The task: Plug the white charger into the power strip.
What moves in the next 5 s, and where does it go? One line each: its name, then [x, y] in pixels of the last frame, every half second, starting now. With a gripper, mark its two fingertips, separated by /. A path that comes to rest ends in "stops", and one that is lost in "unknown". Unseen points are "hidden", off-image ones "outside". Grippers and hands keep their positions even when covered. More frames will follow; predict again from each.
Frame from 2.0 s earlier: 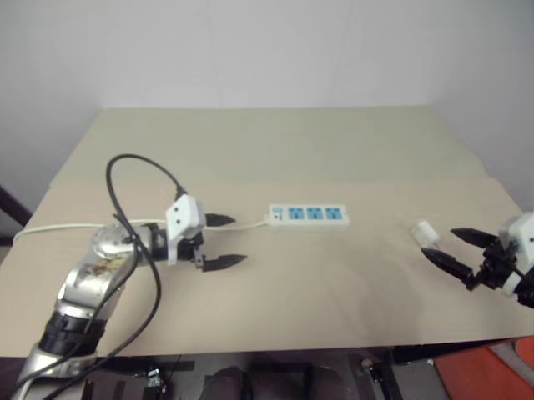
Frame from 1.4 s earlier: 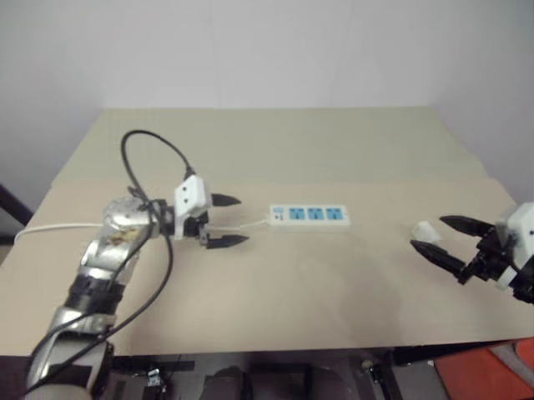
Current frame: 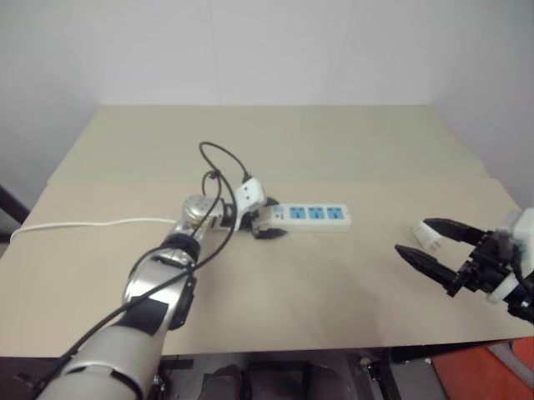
white power strip with blue sockets: [309, 215] [309, 218] [310, 222] [311, 225] [311, 225] [312, 227] [310, 236] [307, 245] stops
left gripper: [279, 203]/[288, 232] [279, 208]/[285, 228] [277, 213]/[279, 223] [263, 209]/[267, 227] [258, 231]/[257, 261] [262, 237]/[264, 251] [259, 246]/[260, 252] [255, 252]/[257, 265] [250, 237]/[251, 272] [272, 239]/[275, 273] [279, 237]/[286, 271]
right gripper: [423, 220]/[395, 246] [425, 216]/[396, 242] [428, 212]/[398, 238] [425, 209]/[395, 234] [420, 209]/[391, 234] [420, 212]/[390, 237] [419, 213]/[390, 238] [417, 213]/[389, 238] [416, 218]/[388, 244] [403, 233]/[383, 264] [397, 239]/[381, 273]

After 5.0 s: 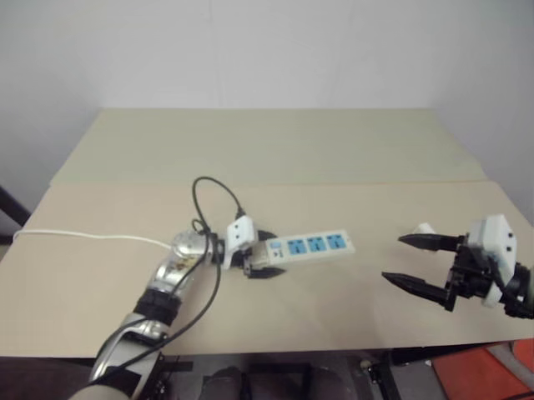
white charger: [426, 238] [431, 240] [434, 242] [433, 241] [432, 240] [431, 238] [431, 238] [431, 237] [426, 234] [421, 233] [417, 233]
right gripper: [397, 239]/[381, 273] [396, 239]/[380, 273] [397, 238]/[381, 273] [410, 227]/[391, 259] [424, 215]/[402, 244] [437, 203]/[412, 229] [427, 190]/[423, 194] [424, 208]/[421, 214] [411, 215]/[407, 222] [403, 223]/[399, 230] [406, 223]/[402, 230]

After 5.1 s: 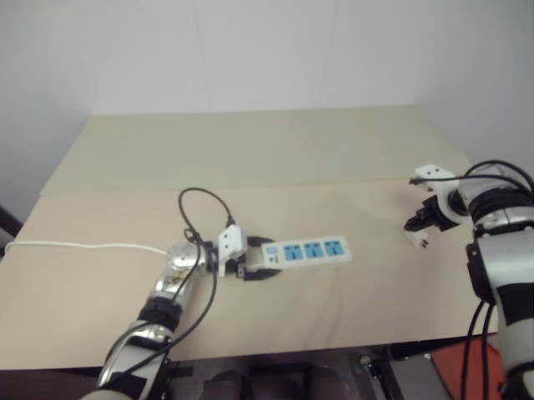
white power strip with blue sockets: [306, 252] [306, 252] [304, 253] [302, 254] [301, 254] [300, 254] [300, 255] [302, 257] [303, 259] [304, 263] [302, 265]
white charger: [416, 233] [416, 233] [412, 232] [409, 231] [408, 232] [408, 232] [397, 228] [373, 217] [348, 206] [321, 211] [295, 233]
left gripper: [275, 242]/[282, 270] [275, 242]/[281, 271] [273, 242]/[280, 272] [271, 243]/[278, 273] [270, 244]/[277, 273] [269, 244]/[276, 273] [269, 245]/[275, 274] [271, 245]/[276, 275] [272, 246]/[276, 275] [273, 249]/[277, 279] [271, 252]/[276, 282]
right gripper: [407, 223]/[404, 229] [408, 222]/[405, 228] [405, 228]/[401, 236] [401, 235]/[398, 244] [397, 231]/[393, 240] [392, 227]/[388, 235] [385, 219]/[380, 226] [365, 205]/[357, 213] [346, 191]/[334, 200] [319, 194]/[309, 206] [288, 218]/[284, 231]

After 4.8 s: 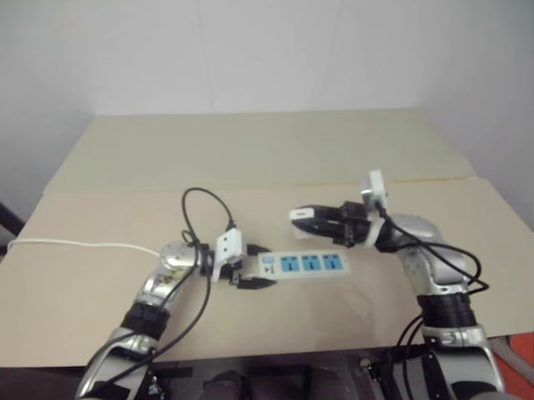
white charger: [303, 224] [282, 246] [276, 249] [279, 252] [288, 255] [294, 257] [287, 257] [286, 259] [286, 259] [286, 253] [287, 251]
right gripper: [296, 208]/[291, 222] [275, 233]/[272, 246] [269, 237]/[265, 249] [273, 239]/[270, 253] [281, 242]/[279, 257] [288, 243]/[285, 260] [282, 245]/[279, 261] [280, 247]/[278, 262] [280, 247]/[278, 263] [282, 241]/[279, 256] [283, 238]/[279, 253]

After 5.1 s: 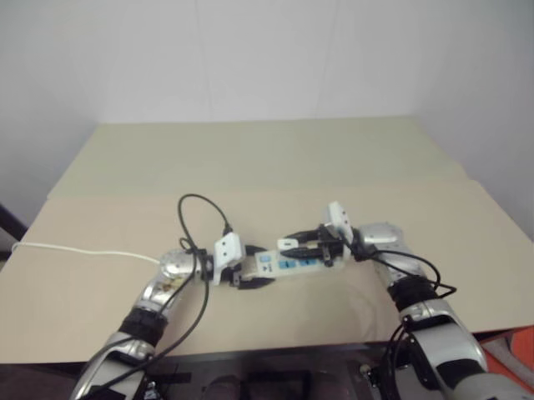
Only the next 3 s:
white power strip with blue sockets: [300, 262] [299, 262] [298, 263] [298, 262] [298, 261] [296, 254] [295, 252]
white charger: [287, 251] [286, 251] [285, 251] [285, 251] [285, 249] [284, 243] [283, 241]
left gripper: [269, 250]/[276, 279] [268, 251]/[274, 280] [266, 251]/[272, 280] [266, 250]/[272, 279] [266, 248]/[273, 278] [264, 242]/[271, 272] [263, 241]/[270, 272]
right gripper: [283, 238]/[279, 253] [281, 238]/[279, 254] [279, 238]/[277, 254] [284, 241]/[277, 271] [281, 239]/[278, 274] [289, 232]/[289, 264] [295, 230]/[295, 260]

